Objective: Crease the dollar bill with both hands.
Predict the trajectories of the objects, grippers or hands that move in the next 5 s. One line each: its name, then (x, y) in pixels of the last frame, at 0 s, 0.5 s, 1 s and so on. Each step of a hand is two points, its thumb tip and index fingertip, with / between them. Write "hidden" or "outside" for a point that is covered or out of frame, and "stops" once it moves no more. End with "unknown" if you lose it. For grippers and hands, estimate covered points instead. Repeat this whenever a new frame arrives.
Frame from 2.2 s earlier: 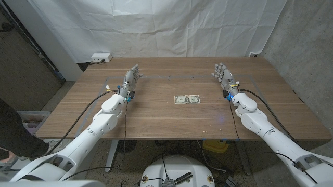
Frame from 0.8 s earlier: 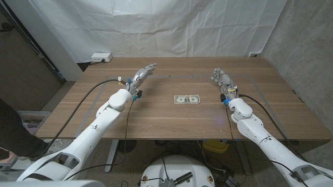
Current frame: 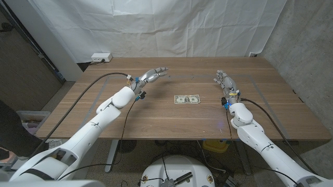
left robot hand: (168, 74)/(168, 69) (172, 80)/(174, 74) (176, 87)/(179, 79) (179, 94)/(182, 85) (178, 100)/(181, 92) (176, 106)/(181, 98) (177, 109)/(181, 101) (179, 109)/(181, 102) stops
right robot hand: (214, 79)/(217, 71) (215, 82)/(218, 74) (216, 85)/(219, 77) (216, 86)/(219, 78) (215, 86)/(218, 78) (214, 86)/(217, 78) (214, 86)/(218, 79) (215, 87)/(218, 79) (213, 86)/(215, 79) (207, 87)/(208, 77) (204, 93)/(201, 84)

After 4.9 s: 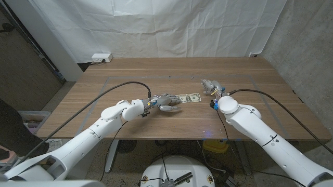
robot's right hand: (201, 82) (202, 92) (202, 92) (199, 88) (198, 87) stops

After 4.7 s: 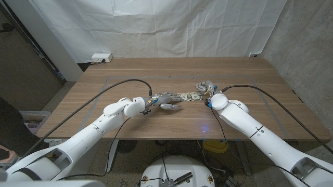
robot's right hand: (196, 87) (196, 85) (197, 85) (196, 86) (197, 86) (197, 86) (198, 85) (198, 85) (199, 85) (204, 84) (202, 84)

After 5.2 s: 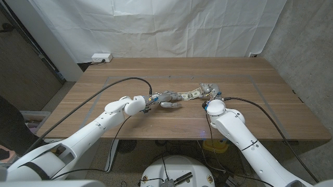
dollar bill: (190, 95) (190, 95) (190, 94) (189, 92) (189, 92) (188, 92) (186, 91) (185, 91) stops
right robot hand: (199, 97)/(201, 87) (200, 99)/(199, 89) (199, 99)/(199, 89) (197, 96)/(197, 88) (195, 92)/(195, 84) (194, 92)/(193, 85) (192, 92)/(189, 85) (187, 92)/(184, 86) stops

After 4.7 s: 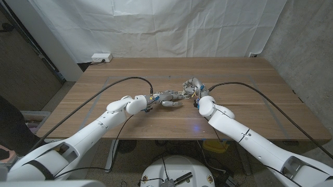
left robot hand: (182, 104)/(185, 98) (182, 104)/(185, 98) (182, 104)/(185, 98) (181, 104)/(182, 98) (178, 102)/(180, 97) (175, 100)/(179, 96) (177, 101)/(180, 97) (178, 101)/(182, 97) (180, 101)/(182, 98) (180, 102)/(182, 98) (177, 99)/(179, 95)
right robot hand: (186, 93)/(184, 86) (185, 93)/(182, 87) (184, 94)/(180, 87) (183, 94)/(180, 88) (183, 96)/(179, 89) (182, 95)/(179, 89) (181, 95)/(178, 88) (181, 94)/(177, 87) (180, 94)/(176, 86) (180, 94)/(175, 86) (179, 95)/(173, 82)

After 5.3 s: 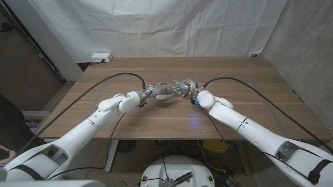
left robot hand: (173, 96)/(175, 91) (172, 92)/(172, 86) (173, 93)/(175, 87) (175, 96)/(178, 90) (176, 98)/(180, 92) (178, 98)/(180, 92) stops
right robot hand: (177, 95)/(173, 81) (177, 94)/(173, 78) (177, 94)/(173, 77) (179, 94)/(173, 76) (180, 93)/(173, 75) (181, 91)/(175, 76) (182, 87)/(176, 79) (182, 88)/(175, 79) (182, 88)/(174, 76) (183, 89)/(173, 74) (183, 88)/(173, 74)

